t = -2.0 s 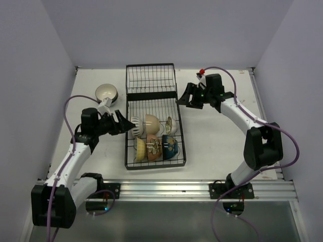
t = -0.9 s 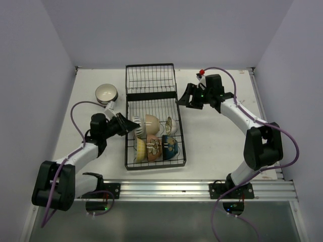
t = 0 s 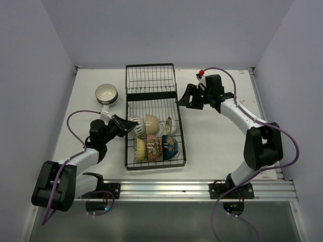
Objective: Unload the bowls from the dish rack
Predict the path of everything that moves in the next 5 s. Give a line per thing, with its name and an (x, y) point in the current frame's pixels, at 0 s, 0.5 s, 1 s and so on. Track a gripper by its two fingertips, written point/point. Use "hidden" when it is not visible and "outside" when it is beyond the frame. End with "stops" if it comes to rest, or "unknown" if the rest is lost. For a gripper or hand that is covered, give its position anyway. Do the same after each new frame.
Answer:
white bowl with dark stripes: (137, 126) (136, 125) (136, 124) (125, 101) (113, 87) (104, 88) (106, 91) stops
robot's left gripper: (136, 124)/(137, 123) (135, 122)/(135, 121) (135, 118)/(135, 118) (135, 106)/(136, 105) (118, 78)/(119, 78) (110, 86)/(111, 86) (112, 84)/(113, 84) (115, 89)/(115, 89) (115, 90)/(116, 90) (112, 88)/(117, 88) (105, 83)/(116, 82)

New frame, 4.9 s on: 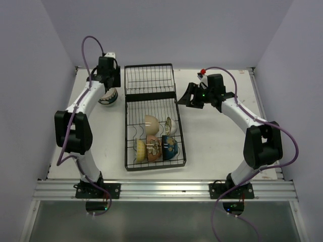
robot's left gripper: (105, 83)/(117, 83) (105, 87)/(119, 86) (126, 122)/(135, 121) (127, 134)/(135, 133) (129, 142)/(136, 141) (136, 148)/(141, 148) (139, 150)/(142, 149) (142, 150)/(143, 149) (141, 149)/(141, 149) (139, 146)/(139, 146) (138, 143)/(138, 142)
robot's right gripper: (178, 103)/(186, 105) (178, 103)/(186, 105) (179, 108)/(187, 111) (180, 108)/(188, 110) (180, 110)/(189, 113) (181, 110)/(189, 113) (181, 112)/(189, 115) stops

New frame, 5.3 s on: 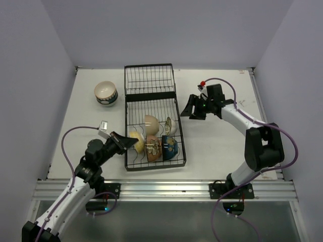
yellow patterned bowl: (137, 142) (127, 122) (111, 87) (104, 79) (104, 84) (104, 86) (104, 87) stops
robot's left gripper: (137, 139)/(137, 139) (133, 128)/(133, 128) (121, 88)/(122, 88) (114, 77)/(115, 77) (113, 85)/(113, 85) (113, 88)/(114, 88) (112, 88)/(113, 88) (110, 87)/(114, 88) (109, 87)/(115, 88) (111, 90)/(117, 91) (113, 93)/(117, 93)

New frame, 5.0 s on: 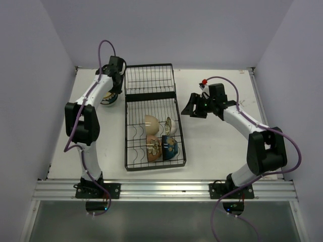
plain beige bowl: (151, 125) (151, 125) (151, 125) (151, 125) (151, 125) (152, 125) (152, 126) (151, 127) (152, 126) (155, 124) (158, 123)
robot's left gripper: (113, 92)/(117, 93) (113, 93)/(117, 94) (106, 85)/(118, 86) (123, 99)/(134, 99) (145, 123)/(152, 122) (149, 127)/(154, 125) (154, 126)/(155, 125) (153, 125)/(154, 124) (154, 123)/(154, 122) (156, 119)/(156, 119) (160, 119)/(160, 118)

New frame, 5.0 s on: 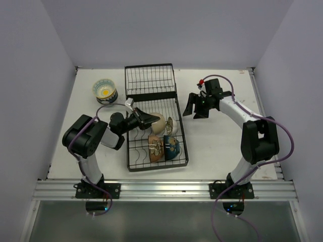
plain beige bowl: (157, 123) (160, 120) (158, 96) hidden hidden (103, 118) (104, 120) stops
robot's left gripper: (160, 118)/(160, 118) (162, 117)/(163, 117) (161, 97)/(161, 97) (116, 100)/(118, 100) (106, 118)/(108, 118) (111, 120)/(112, 120) (112, 123)/(113, 123) (109, 123)/(116, 124) (106, 109)/(121, 110) (130, 121)/(140, 120) (146, 135)/(154, 136)

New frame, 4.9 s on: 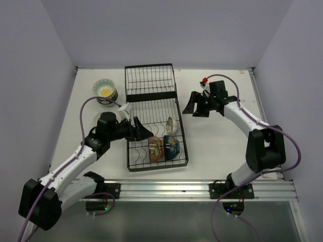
robot's left gripper: (145, 134)/(153, 134) (151, 146)/(158, 146) (158, 151)/(161, 151) (160, 151)/(161, 151) (161, 153)/(161, 154) (161, 156)/(161, 157) (161, 157)/(162, 157) (162, 156)/(163, 157) (163, 153)/(164, 153) (161, 147)/(162, 146) (158, 140)/(159, 140)

